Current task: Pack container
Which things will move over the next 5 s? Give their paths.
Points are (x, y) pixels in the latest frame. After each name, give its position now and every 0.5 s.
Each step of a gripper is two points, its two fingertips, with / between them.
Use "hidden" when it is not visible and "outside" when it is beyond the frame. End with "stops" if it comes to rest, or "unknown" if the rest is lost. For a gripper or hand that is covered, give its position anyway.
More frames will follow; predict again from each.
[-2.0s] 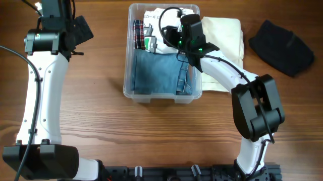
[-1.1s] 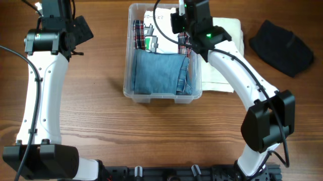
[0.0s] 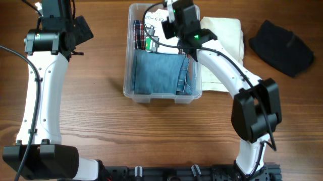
folded black garment: (282, 48) (282, 48) (282, 48) (282, 48) (282, 48) (282, 48) (282, 48) (280, 48) (282, 44) (294, 29) (249, 25)
robot's right gripper: (168, 16)/(168, 16) (173, 22)/(173, 22) (173, 26)/(176, 26) (274, 21)/(280, 24) (304, 50)/outside (294, 57)/(312, 71) (297, 55)/(315, 70) (294, 55)/(303, 64) (294, 57)/(295, 58) outside (267, 1)/(267, 1)

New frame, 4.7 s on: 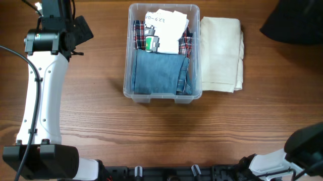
folded black garment: (299, 20) (225, 28) (166, 38) (166, 56) (164, 62) (162, 68) (161, 71) (163, 71) stops
robot's right gripper: (321, 17)/(322, 18) (227, 5)/(227, 5) (176, 30)/(177, 30) (170, 44)/(171, 44) (161, 47)/(162, 47) (163, 63)/(164, 63) (172, 66)/(184, 65) (178, 63)/(197, 55) (182, 54)/(187, 52) (179, 68)/(183, 67) (185, 38)/(204, 34)

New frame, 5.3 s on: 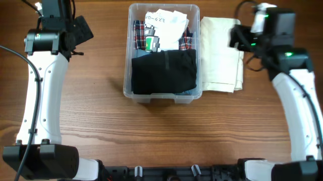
folded cream cloth: (222, 54) (222, 54) (222, 54) (222, 54) (222, 54) (226, 42) (218, 32) (162, 36) (153, 47) (159, 50) (162, 51)
robot's right gripper: (234, 32)/(260, 35) (237, 52)/(258, 57) (228, 67)/(247, 72) (229, 72)/(241, 76) (234, 71)/(235, 71) (245, 45)/(246, 45) (220, 21)/(221, 20) (156, 29)/(157, 28) (153, 50)/(154, 50) (171, 57)/(172, 57) (180, 62)/(181, 62)

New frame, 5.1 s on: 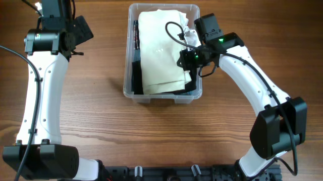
robot's right gripper: (179, 63)/(180, 63) (169, 63)/(185, 63) (177, 26)/(191, 24) (166, 38)/(168, 38) (164, 44)/(166, 43) (176, 46)/(176, 46) (178, 72)/(178, 72) (172, 26)/(172, 26) (163, 20)/(168, 20) (163, 22)/(169, 21) (207, 25)/(243, 14)

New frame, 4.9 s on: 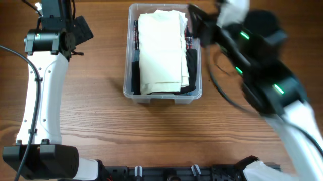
robot's left gripper: (54, 41)/(81, 29) (54, 41)/(81, 29) (54, 41)/(81, 29) (54, 41)/(81, 29) (54, 41)/(81, 29) (54, 41)/(81, 29) (54, 41)/(81, 29) (54, 41)/(81, 29) (22, 74)/(58, 57) (62, 122)/(90, 113) (77, 91)/(103, 90)
robot's right gripper: (193, 10)/(219, 3) (242, 93)/(280, 79) (228, 90)/(264, 73) (225, 91)/(256, 80) (224, 93)/(251, 85) (218, 97)/(243, 91) stops

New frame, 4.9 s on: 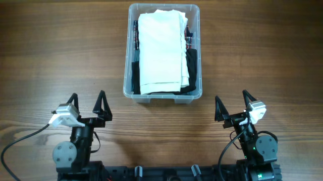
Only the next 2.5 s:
robot's left gripper: (76, 93)/(102, 91) (81, 93)/(106, 92) (86, 95)/(110, 94) (86, 95)/(113, 96) stops

